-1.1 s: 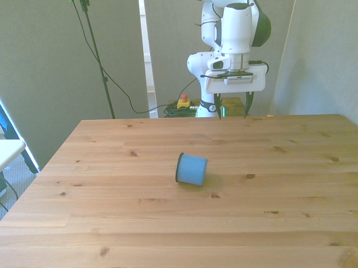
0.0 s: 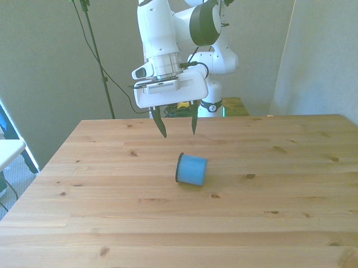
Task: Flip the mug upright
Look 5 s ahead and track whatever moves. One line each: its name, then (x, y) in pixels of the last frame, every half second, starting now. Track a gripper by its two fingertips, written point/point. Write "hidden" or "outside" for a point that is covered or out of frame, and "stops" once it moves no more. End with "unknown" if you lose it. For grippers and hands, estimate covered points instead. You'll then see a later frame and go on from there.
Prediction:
blue enamel mug: (191, 169) (191, 169) (191, 169) (191, 169) (192, 169) (193, 170) (195, 168) (196, 162) (196, 156) (199, 140) (198, 139)
gripper: (167, 134)/(193, 131) (170, 160)/(195, 152) (185, 166)/(206, 153) (191, 167)/(210, 150) (197, 166)/(214, 148) (199, 167)/(213, 151) (201, 165)/(208, 156) (204, 160)/(206, 158) (207, 147)/(207, 147) (213, 134)/(213, 134) (210, 138)/(210, 138)

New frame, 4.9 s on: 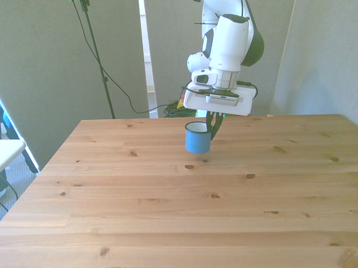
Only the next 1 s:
blue enamel mug: (198, 137) (196, 146) (194, 147)
gripper: (210, 136)/(210, 136) (208, 144)/(208, 144) (206, 146)/(206, 146)

